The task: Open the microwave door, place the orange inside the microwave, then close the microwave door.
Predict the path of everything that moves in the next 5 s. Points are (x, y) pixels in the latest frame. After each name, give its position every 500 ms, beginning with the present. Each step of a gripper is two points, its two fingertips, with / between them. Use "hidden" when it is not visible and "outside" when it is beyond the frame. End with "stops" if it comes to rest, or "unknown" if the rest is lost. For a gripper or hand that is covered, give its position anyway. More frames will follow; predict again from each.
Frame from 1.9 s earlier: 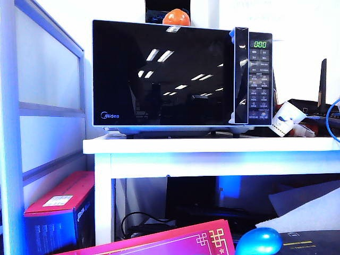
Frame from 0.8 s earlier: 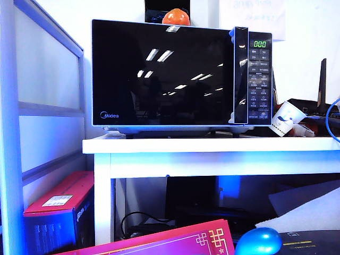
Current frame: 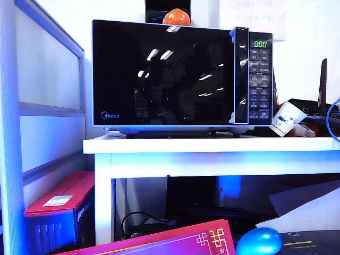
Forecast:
right gripper: outside outside outside (267, 4)/(284, 3) (253, 22)/(271, 26) (232, 33)/(258, 37) (218, 43)/(251, 48) (214, 53)/(249, 57) (224, 55)/(247, 59) (230, 54)/(251, 58) (231, 49)/(253, 53)

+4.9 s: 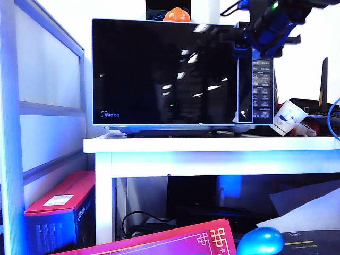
right gripper: (233, 53)/(253, 56) (221, 30)/(252, 34) (220, 22)/(250, 28) (219, 17)/(248, 25) (218, 14)/(246, 23) outside outside outside (257, 25)/(289, 26) (258, 37)/(287, 37) (253, 35)/(279, 35)

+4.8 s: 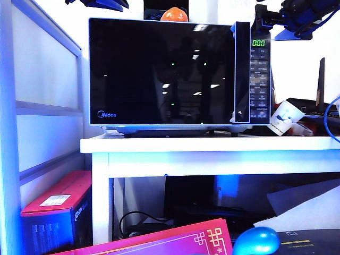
left gripper: (123, 11)/(129, 7) (123, 11)/(129, 7) (123, 11)/(129, 7) (123, 11)/(129, 8) (123, 11)/(129, 8) (124, 11)/(129, 8) (123, 11)/(129, 8) (124, 11)/(130, 8) (128, 8)/(133, 6) (130, 15)/(135, 12) (130, 19)/(135, 16)
right gripper: (250, 38)/(274, 39) (258, 28)/(286, 28) (262, 24)/(292, 23) (253, 35)/(281, 35) (263, 27)/(293, 26) (254, 35)/(280, 34) (250, 27)/(274, 27) (250, 17)/(276, 17) (247, 27)/(271, 27) (249, 26)/(274, 26) (252, 24)/(281, 23)

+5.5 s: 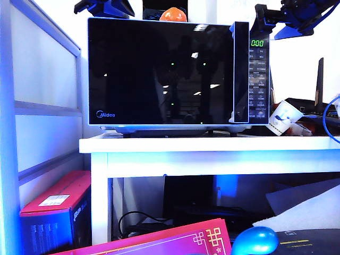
left gripper: (129, 18)/(134, 15) outside outside (132, 19)/(138, 16) (134, 19)/(140, 16) (135, 17)/(141, 15) (137, 17)/(143, 14) (147, 19)/(152, 16) (151, 18)/(156, 15) (151, 15)/(157, 13) (151, 12)/(157, 10)
right gripper: (248, 37)/(274, 39) (248, 24)/(273, 28) (251, 9)/(275, 15) (253, 8)/(280, 9) (256, 24)/(284, 22) (248, 27)/(271, 28) outside (263, 27)/(282, 25) (254, 32)/(265, 35) (248, 25)/(253, 32) (246, 14)/(249, 26)

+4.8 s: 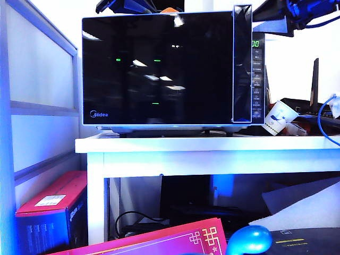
left gripper: (152, 14)/(158, 12) (151, 11)/(157, 9) (154, 15)/(159, 13) (153, 22)/(159, 19) (158, 7)/(163, 4) (161, 12)/(166, 10) (164, 22)/(169, 19) outside outside outside outside
right gripper: (246, 20)/(249, 30) (247, 13)/(251, 24) (251, 24)/(261, 29) (250, 35)/(262, 38) (251, 19)/(262, 26) outside (258, 3)/(273, 3) (244, 36)/(257, 39) (233, 44)/(248, 49) (222, 46)/(245, 49) (228, 44)/(250, 47)

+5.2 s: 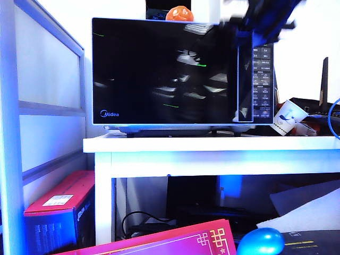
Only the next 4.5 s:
black microwave door: (172, 72) (171, 71) (169, 70) (170, 68) (172, 69) (173, 70) (173, 69) (173, 69) (174, 66) (173, 64)
right gripper: (230, 43)/(252, 46) (231, 26)/(253, 28) (222, 16)/(250, 24) (225, 10)/(251, 20) (239, 8)/(260, 18) (254, 6)/(268, 17) (244, 7)/(254, 24) (236, 11)/(253, 29) (245, 14)/(252, 23) outside

